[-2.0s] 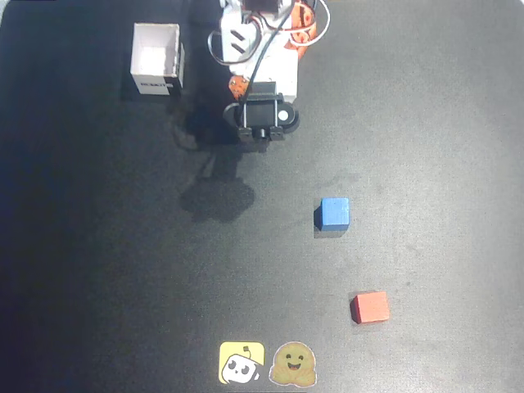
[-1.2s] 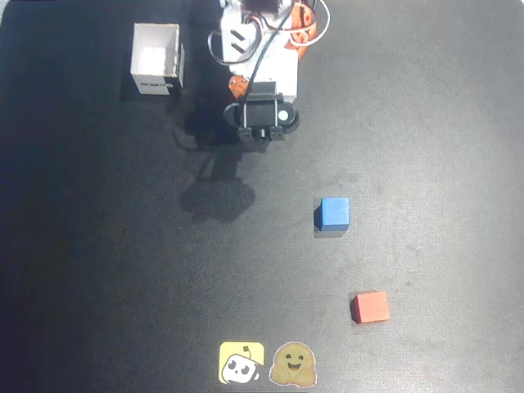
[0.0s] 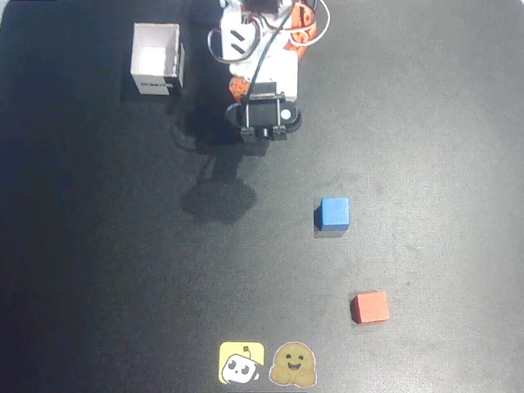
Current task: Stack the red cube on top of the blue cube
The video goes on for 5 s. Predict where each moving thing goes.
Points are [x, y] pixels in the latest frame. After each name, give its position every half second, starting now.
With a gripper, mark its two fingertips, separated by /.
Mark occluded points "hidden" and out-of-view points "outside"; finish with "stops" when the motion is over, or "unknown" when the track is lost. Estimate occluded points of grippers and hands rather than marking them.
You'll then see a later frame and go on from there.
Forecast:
red cube: [371, 307] [371, 307] [371, 307] [371, 307] [371, 307] [371, 307] [371, 307] [371, 307] [371, 307] [370, 305] [363, 283]
gripper: [268, 132]/[268, 132] [277, 143]/[277, 143] [309, 201]/[309, 201] [367, 266]/[367, 266] [366, 288]/[366, 288] [376, 295]/[376, 295] [384, 296]/[370, 300] [397, 300]/[366, 309] [396, 308]/[366, 316] [391, 308]/[374, 312] [375, 286]/[358, 289]

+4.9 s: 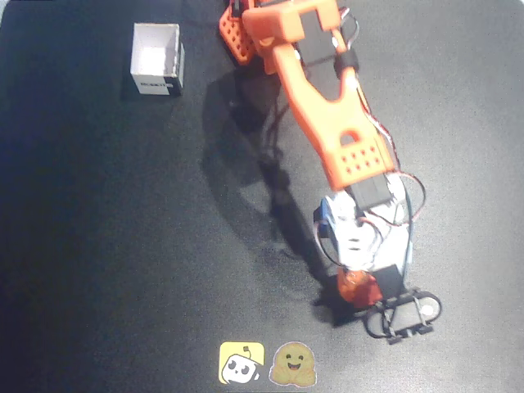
red cube: [368, 291] [345, 249] [327, 215] [336, 206] [336, 205] [338, 204] stops
gripper: [382, 291]/[365, 295] [358, 248]/[339, 251] [339, 213]/[321, 215] [352, 203]/[334, 206] [349, 205]/[332, 208] [350, 203]/[332, 204] [356, 203]/[338, 205] [357, 203]/[335, 206] [362, 202]/[329, 207] [370, 214]/[366, 215] [275, 192]/[275, 192]

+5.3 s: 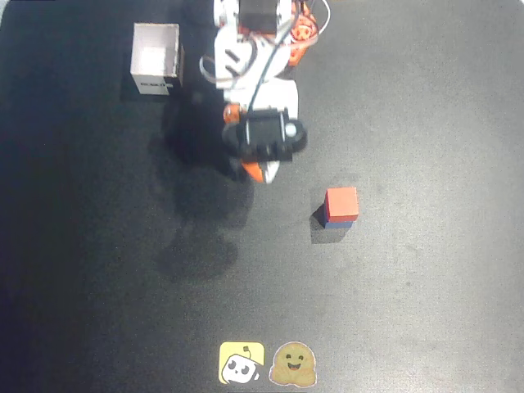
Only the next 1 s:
gripper: [265, 179]/[265, 179] [266, 158]/[266, 158] [267, 131]/[267, 131]

